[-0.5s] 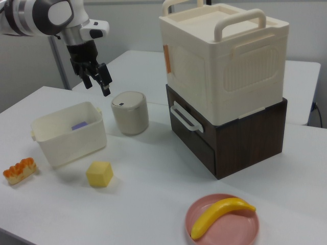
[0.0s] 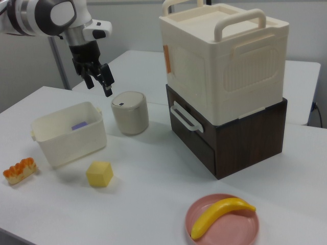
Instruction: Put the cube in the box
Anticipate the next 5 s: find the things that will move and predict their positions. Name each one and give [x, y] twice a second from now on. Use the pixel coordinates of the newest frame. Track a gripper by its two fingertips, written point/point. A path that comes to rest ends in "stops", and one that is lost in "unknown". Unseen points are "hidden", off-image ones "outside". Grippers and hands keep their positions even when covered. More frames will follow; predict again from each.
yellow cube: [100, 174] [100, 174] [100, 174] [100, 174] [100, 174] [100, 172] [102, 166] [99, 154] [84, 129] [69, 104] [64, 130]
black robot gripper: [91, 88]/[109, 95] [84, 107]/[104, 113] [76, 125]/[99, 130] [69, 144]/[95, 147] [76, 160]/[101, 162] [83, 168]/[107, 170] [88, 162]/[109, 166] [86, 150]/[105, 156] [71, 125]/[89, 132] [56, 101]/[74, 108] [52, 104]/[73, 108]

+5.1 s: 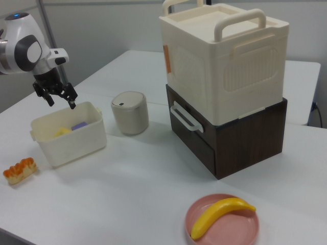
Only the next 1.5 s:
black robot gripper: [52, 105]/[73, 108] [73, 93]/[94, 98] [93, 82]/[112, 90] [97, 83]/[115, 92]

